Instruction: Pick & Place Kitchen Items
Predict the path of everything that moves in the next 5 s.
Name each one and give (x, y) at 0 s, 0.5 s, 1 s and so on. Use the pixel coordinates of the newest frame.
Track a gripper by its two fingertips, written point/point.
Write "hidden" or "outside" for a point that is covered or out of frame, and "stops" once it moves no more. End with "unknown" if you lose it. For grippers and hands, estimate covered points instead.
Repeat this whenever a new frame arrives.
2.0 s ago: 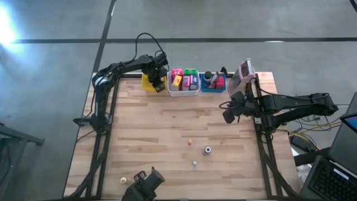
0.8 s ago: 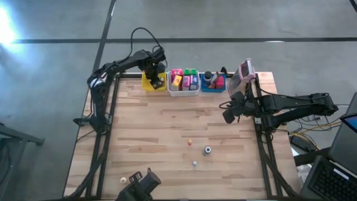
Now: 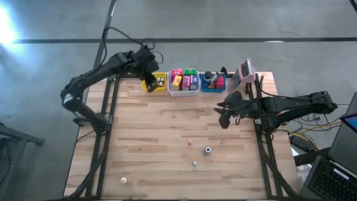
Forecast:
robot's left gripper: (153, 78)/(155, 82) (160, 96)/(161, 101) stops
robot's right gripper: (215, 109)/(217, 105) (202, 124)/(203, 119) (204, 150)/(207, 145) (203, 162)/(206, 157) (195, 178)/(199, 174) (190, 178)/(195, 174) (190, 171)/(195, 168) (195, 172)/(200, 169) (193, 170)/(199, 167) (191, 167)/(198, 164) (191, 164)/(196, 161)

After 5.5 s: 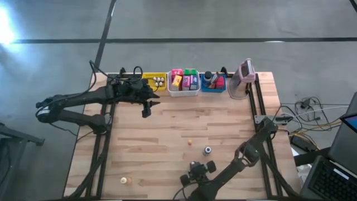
robot's left gripper: (159, 98)/(160, 103) (159, 101)/(160, 105) (164, 113)/(162, 118) (175, 127)/(172, 132) (184, 127)/(182, 134) (188, 125)/(185, 135) (189, 126)/(187, 136) (187, 126)/(185, 136) (192, 129)/(190, 139) (192, 128)/(190, 138) (191, 125)/(190, 135)
robot's right gripper: (191, 164)/(194, 163) (192, 165)/(195, 163) (198, 157)/(199, 153) (197, 150)/(197, 146) (194, 140)/(194, 136) (193, 138)/(193, 134) (193, 136)/(193, 133) (193, 134)/(193, 131) stops

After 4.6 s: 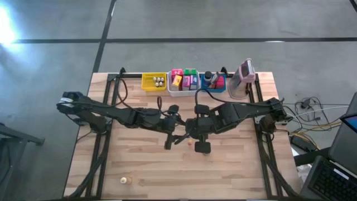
small white-capped bottle: hidden hidden hidden hidden hidden hidden (176, 118) (151, 98) (144, 87) hidden hidden
robot's left gripper: (191, 127)/(190, 137) (191, 124)/(190, 135) (191, 121)/(191, 132) (190, 122)/(190, 129) (191, 123)/(190, 128) (190, 123)/(190, 127) (176, 118)/(176, 122) (150, 95)/(151, 99) (145, 84)/(146, 88) (148, 82)/(149, 84) (150, 81)/(152, 84)
robot's right gripper: (193, 133)/(193, 130) (192, 132)/(192, 129) (192, 129)/(192, 126) (192, 127)/(192, 124) (191, 127)/(192, 124) (191, 128)/(191, 122) (198, 129)/(199, 120) (209, 122)/(210, 116) (217, 115)/(219, 112) (221, 111)/(222, 109) (220, 110)/(222, 108)

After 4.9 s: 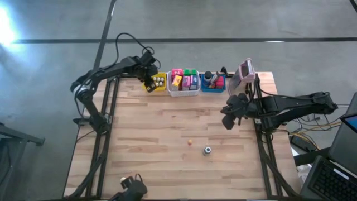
robot's left gripper: (150, 81)/(151, 84) (151, 83)/(152, 85) (152, 84)/(153, 87) (152, 85)/(154, 87) (153, 84)/(154, 86) (153, 84)/(154, 87) (153, 85)/(154, 87) (152, 84)/(154, 88) (152, 79)/(154, 83) (147, 70)/(150, 74) (153, 94)/(154, 99)
robot's right gripper: (221, 111)/(223, 109) (220, 108)/(221, 106) (220, 106)/(221, 105) (220, 107)/(221, 104) (220, 106)/(221, 105) (220, 107)/(221, 105) (220, 107)/(221, 104) (220, 106)/(221, 105) (219, 107)/(221, 104) (219, 107)/(221, 104) (214, 123)/(215, 118)

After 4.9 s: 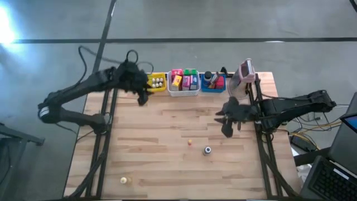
dark bottle with white cap: (207, 151) (207, 151) (207, 151) (207, 151) (207, 151) (207, 151) (207, 151) (207, 152) (207, 154) (210, 150) (211, 142)
robot's left gripper: (152, 88)/(154, 93) (157, 108)/(157, 114) (159, 107)/(160, 113) (159, 107)/(160, 113) (159, 107)/(160, 113) (159, 107)/(160, 113) (159, 108)/(160, 113) (159, 109)/(160, 114) (159, 110)/(160, 115) (163, 114)/(163, 120) (179, 116)/(177, 123)
robot's right gripper: (214, 118)/(215, 114) (224, 148)/(226, 143) (223, 159)/(227, 152) (215, 158)/(220, 151) (210, 161)/(216, 152) (203, 157)/(210, 148) (201, 154)/(206, 148) (201, 154)/(204, 150) (202, 158)/(205, 153) (207, 160)/(208, 154) (210, 153)/(211, 148)

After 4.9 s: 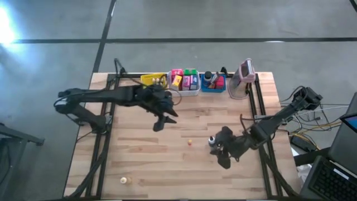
dark bottle with white cap: (212, 142) (209, 139) (206, 136) (204, 135) hidden hidden hidden hidden hidden hidden hidden
robot's left gripper: (177, 116)/(176, 122) (189, 121)/(186, 130) (198, 126)/(194, 135) (190, 123)/(188, 132) (180, 120)/(179, 130) (177, 120)/(176, 130) (180, 119)/(178, 129) (182, 119)/(180, 129) stops
robot's right gripper: (210, 153)/(211, 148) (210, 151)/(211, 145) (210, 147)/(211, 142) (202, 142)/(203, 136) (193, 139)/(194, 134) (188, 132)/(188, 127) stops

